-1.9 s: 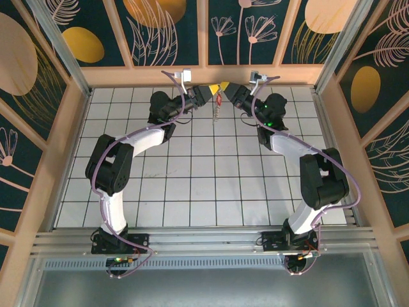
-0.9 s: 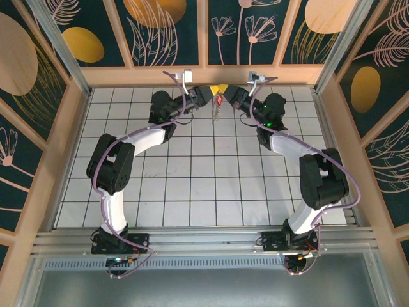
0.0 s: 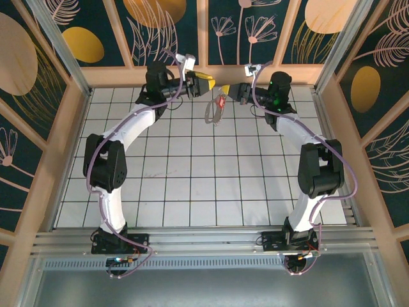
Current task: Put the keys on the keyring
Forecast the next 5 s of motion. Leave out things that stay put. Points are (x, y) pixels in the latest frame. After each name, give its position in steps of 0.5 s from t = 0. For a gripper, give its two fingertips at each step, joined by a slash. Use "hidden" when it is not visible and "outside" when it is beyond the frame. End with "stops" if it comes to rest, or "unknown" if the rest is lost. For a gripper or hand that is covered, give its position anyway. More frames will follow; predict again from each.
key with red tag: (222, 101) (222, 104) (220, 106) (219, 106) (219, 106) (221, 110) (219, 102) (218, 98) (220, 98) (219, 101) (217, 102)
robot's left gripper: (211, 78)/(214, 81) (214, 90)/(216, 92) (215, 92)/(216, 95) (216, 94)/(217, 96) (218, 95)/(218, 96) (219, 98)/(219, 98) (215, 92)/(215, 92) (212, 88)/(212, 88) (215, 89)/(215, 89) stops
robot's right gripper: (223, 88)/(223, 88) (222, 94)/(222, 94) (221, 94)/(221, 94) (220, 94)/(220, 94) (219, 94)/(219, 94) (222, 92)/(224, 91) (234, 103)/(238, 102) (223, 105)/(228, 103) (221, 100)/(227, 97) (221, 101)/(222, 101) (216, 105)/(217, 104)

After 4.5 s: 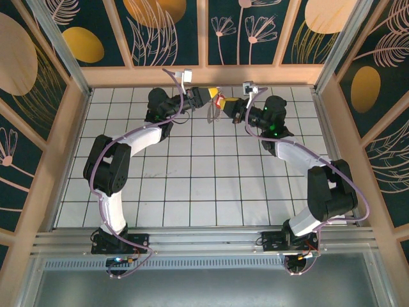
metal keyring plate with rings: (214, 107) (211, 105) (208, 103) (207, 102) (211, 106) (215, 110) (218, 111) (221, 110) (219, 110) (225, 110) (222, 117)
key with red tag: (219, 101) (217, 102) (216, 102) (215, 102) (218, 102) (221, 101) (222, 102) (223, 103) (222, 102) (227, 102) (225, 108)
robot's right gripper: (221, 101)/(222, 101) (216, 105)/(216, 104) (218, 104)/(218, 103) (214, 102)/(214, 102) (216, 104)/(217, 103) (231, 103)/(236, 100) (229, 92)/(233, 90) (223, 90)/(226, 89) (223, 89)/(223, 89) (229, 89)/(229, 89) (226, 98)/(226, 98)

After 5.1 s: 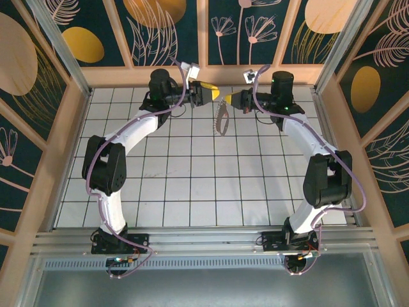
robot's left gripper: (217, 89)/(218, 92) (222, 96)/(223, 98) (223, 96)/(224, 99) (223, 96)/(224, 98) (222, 94)/(224, 96) (226, 96)/(227, 97) stops
robot's right gripper: (226, 98)/(226, 98) (226, 97)/(226, 97) (226, 97)/(226, 97) (227, 98)/(227, 98) (229, 97)/(229, 97) (228, 96)/(228, 96) (228, 96)/(229, 96) (238, 103)/(245, 101) (233, 117)/(242, 115) (229, 117)/(239, 114) (225, 114)/(236, 112)

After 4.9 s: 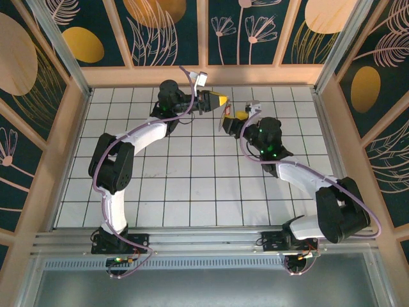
metal keyring plate with rings: (224, 117) (225, 118) (225, 118) (225, 117) (226, 117) (226, 118) (226, 120) (227, 122) (228, 125) stops
key with red tag: (228, 111) (230, 109) (232, 108) (233, 107) (233, 107) (233, 109) stops
robot's left gripper: (226, 98)/(226, 99) (227, 98)/(227, 98) (227, 97)/(227, 97) (227, 97)/(227, 98) (227, 97)/(227, 97) (228, 98)/(228, 98) (229, 100)/(229, 100) (229, 101)/(229, 101) (231, 107)/(231, 107) stops
robot's right gripper: (225, 116)/(236, 113) (226, 113)/(233, 111) (228, 111)/(236, 108) (230, 110)/(236, 108) (234, 108)/(234, 108) (235, 113)/(235, 113) (238, 111)/(238, 111) (237, 112)/(237, 112) (236, 114)/(237, 114) (239, 113)/(240, 113) (235, 115)/(236, 115)

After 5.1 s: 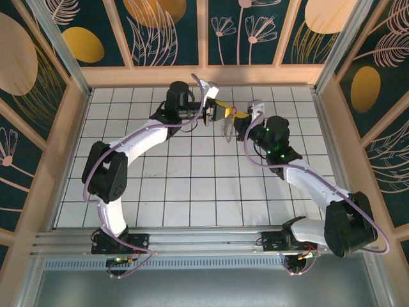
metal keyring plate with rings: (229, 127) (231, 126) (231, 124) (232, 124) (235, 121) (236, 120) (224, 119) (207, 119) (204, 125) (206, 132) (206, 134)
key with red tag: (234, 111) (238, 110) (237, 109) (238, 108) (240, 104) (241, 102) (228, 103) (212, 109) (213, 125) (219, 143) (220, 149)
robot's left gripper: (231, 109)/(231, 109) (231, 108)/(231, 108) (232, 107)/(232, 107) (232, 106)/(232, 106) (232, 106)/(232, 106) (228, 107)/(231, 110) (200, 102)/(205, 104) (191, 101)/(196, 104) (190, 100)/(195, 103) (192, 103)/(197, 105) (193, 104)/(197, 106)
robot's right gripper: (235, 115)/(235, 115) (242, 113)/(242, 113) (238, 113)/(238, 113) (240, 111)/(240, 111) (241, 110)/(242, 110) (243, 105)/(243, 105) (236, 106)/(236, 106) (209, 106)/(209, 106) (217, 132)/(218, 132) (222, 142)/(222, 142) (216, 158)/(227, 156)

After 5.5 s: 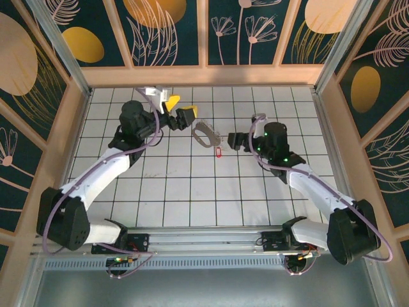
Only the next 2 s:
robot's left gripper: (180, 97)/(196, 106) (135, 112)/(161, 118) (110, 139)/(134, 137) (112, 146)/(136, 144) (109, 138)/(132, 135)
robot's right gripper: (231, 134)/(250, 132) (270, 122)/(290, 130) (282, 132)/(303, 139) (277, 141)/(298, 145) (275, 139)/(297, 141)

